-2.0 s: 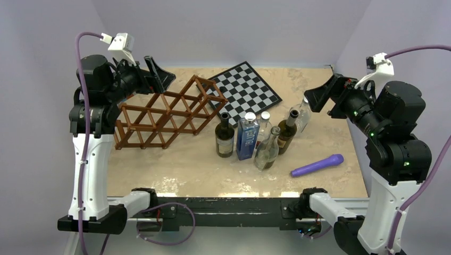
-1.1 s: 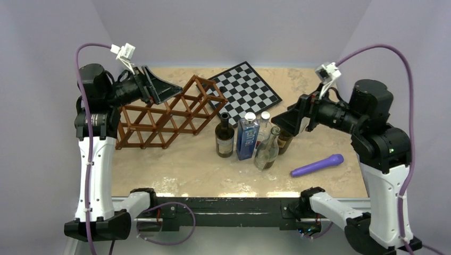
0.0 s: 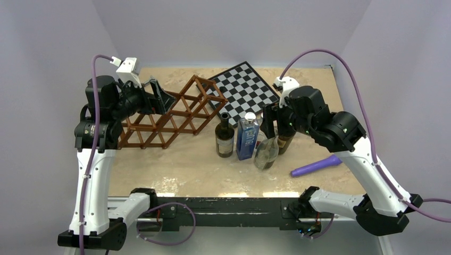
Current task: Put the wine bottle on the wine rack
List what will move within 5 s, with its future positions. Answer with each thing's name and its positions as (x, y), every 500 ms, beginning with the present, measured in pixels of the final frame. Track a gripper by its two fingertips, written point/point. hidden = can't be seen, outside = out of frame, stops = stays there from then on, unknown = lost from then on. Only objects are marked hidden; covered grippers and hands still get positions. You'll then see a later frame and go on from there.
robot's left gripper: (154, 96)/(174, 98) (145, 97)/(167, 96) (143, 97)/(166, 96) (143, 98)/(166, 96) (143, 98)/(165, 96) (144, 97)/(166, 96) (146, 98)/(168, 96) (145, 100)/(167, 99) (143, 103)/(165, 101) (131, 114)/(155, 109) (133, 114)/(157, 109)
robot's right gripper: (261, 127)/(279, 120) (248, 125)/(267, 113) (239, 126)/(257, 114) (240, 128)/(257, 119) (238, 129)/(258, 119) (259, 123)/(283, 115) (268, 141)/(286, 136) (270, 142)/(288, 138) (268, 136)/(290, 130) (232, 116)/(253, 100) (217, 128)/(232, 114)

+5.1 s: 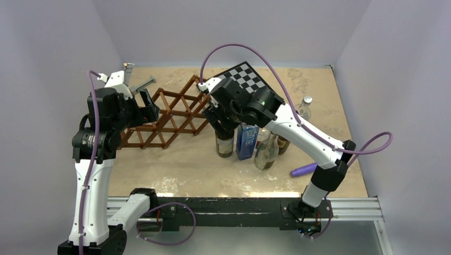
dark wine bottle with white label: (225, 137) (225, 137) (223, 137) (221, 132) (221, 145) (220, 144) (219, 129) (216, 119) (216, 116) (216, 112) (217, 106)
robot's left gripper: (134, 113)/(158, 109) (135, 113)/(158, 109) (151, 113)/(172, 115) (192, 126)/(198, 141) (225, 148)/(223, 165) (230, 153)/(225, 169) (214, 122)/(219, 142) (207, 105)/(208, 127) (212, 96)/(211, 117) stops
robot's right gripper: (218, 129)/(232, 116) (217, 131)/(228, 122) (220, 126)/(225, 122) (225, 115)/(231, 110) (229, 131)/(235, 126) (229, 130)/(234, 125) (248, 126)/(263, 110) (239, 124)/(255, 112) (230, 138)/(242, 128) (229, 139)/(237, 133) (230, 138)/(235, 134)

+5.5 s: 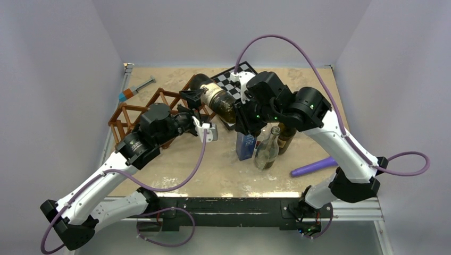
dark wine bottle with white label: (218, 101) (210, 113) (202, 124) (200, 133) (208, 139) (203, 139) (200, 141) (202, 136) (197, 131) (191, 123) (187, 118)
robot's left gripper: (203, 91)/(208, 114) (183, 95)/(199, 119) (154, 94)/(180, 108) (146, 102)/(172, 103) (124, 113)/(147, 103) (118, 122)/(139, 109) (120, 131)/(138, 118) (121, 134)/(136, 123) (122, 134)/(135, 125) (125, 130)/(133, 124) (127, 127)/(132, 123)
robot's right gripper: (237, 128)/(243, 124) (243, 129)/(249, 125) (226, 149)/(231, 144) (222, 158)/(227, 153) (228, 166)/(233, 162) (221, 167)/(227, 163) (217, 169)/(222, 165) (218, 163)/(224, 159) (213, 154)/(217, 150) (208, 146)/(213, 143) (203, 141)/(207, 138)

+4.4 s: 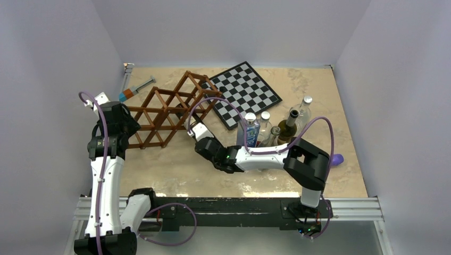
dark wine bottle with white label: (191, 123) (187, 119) (184, 115) stops
robot's left gripper: (124, 131)/(134, 124) (127, 127)/(132, 123) (127, 127)/(132, 123) (127, 127)/(133, 123) (128, 130)/(138, 123) (124, 135)/(143, 121) (142, 114)/(161, 109) (178, 106)/(190, 114) (178, 102)/(190, 110) (181, 106)/(192, 116) (215, 136)/(218, 153)
robot's right gripper: (209, 147)/(213, 143) (203, 142)/(207, 138) (200, 137)/(204, 133) (197, 129)/(201, 126) (192, 129)/(203, 120) (184, 102)/(204, 90) (257, 105)/(283, 97) (268, 142)/(287, 132) (267, 138)/(279, 134) (268, 138)/(275, 135) (272, 138)/(279, 135)

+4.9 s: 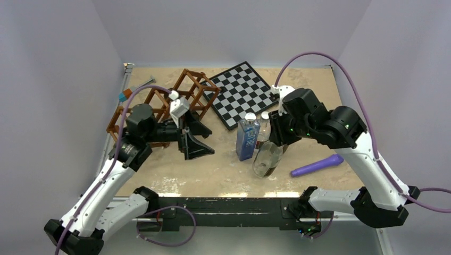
clear glass wine bottle: (269, 156) (247, 165) (245, 168) (242, 159) (239, 149) (228, 142) (217, 134) (212, 126) (210, 119) stops
robot's left gripper: (211, 132)/(214, 150) (232, 145)/(235, 164) (238, 152)/(237, 173) (240, 156)/(238, 176) (240, 150)/(240, 170) (220, 133)/(224, 156) (207, 114)/(208, 135) (207, 101)/(207, 120) (207, 98)/(208, 116) (208, 96)/(209, 115) (200, 96)/(206, 116)
robot's right gripper: (272, 138)/(279, 135) (258, 141)/(264, 137) (247, 137)/(253, 134) (241, 126)/(247, 122) (243, 119)/(249, 116) (245, 118)/(261, 107) (250, 120)/(261, 109) (231, 149)/(244, 134) (231, 148)/(240, 138) (233, 145)/(240, 137) (233, 143)/(240, 135)

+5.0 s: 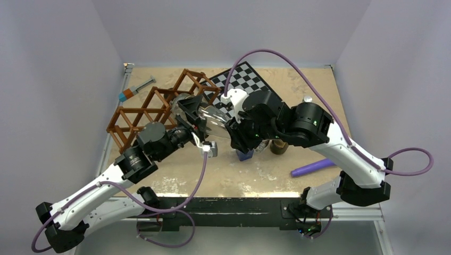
clear glass wine bottle: (209, 119) (205, 122) (207, 123) (205, 123) (202, 132) (205, 142) (211, 153) (202, 156) (197, 157) (190, 155) (185, 151)
robot's left gripper: (201, 96)/(206, 116) (193, 100)/(199, 120) (196, 103)/(197, 123) (167, 111)/(178, 134) (143, 100)/(170, 111) (123, 114)/(148, 107) (123, 133)/(131, 125) (134, 126)/(137, 123) (137, 127)/(139, 124) stops
robot's right gripper: (233, 143)/(240, 135) (230, 142)/(237, 134) (237, 143)/(244, 135) (231, 140)/(238, 132) (226, 151)/(232, 143) (227, 161)/(232, 153) (233, 170)/(238, 162) (224, 176)/(229, 168) (218, 177)/(224, 171) (205, 177)/(211, 170) (202, 173)/(208, 166)

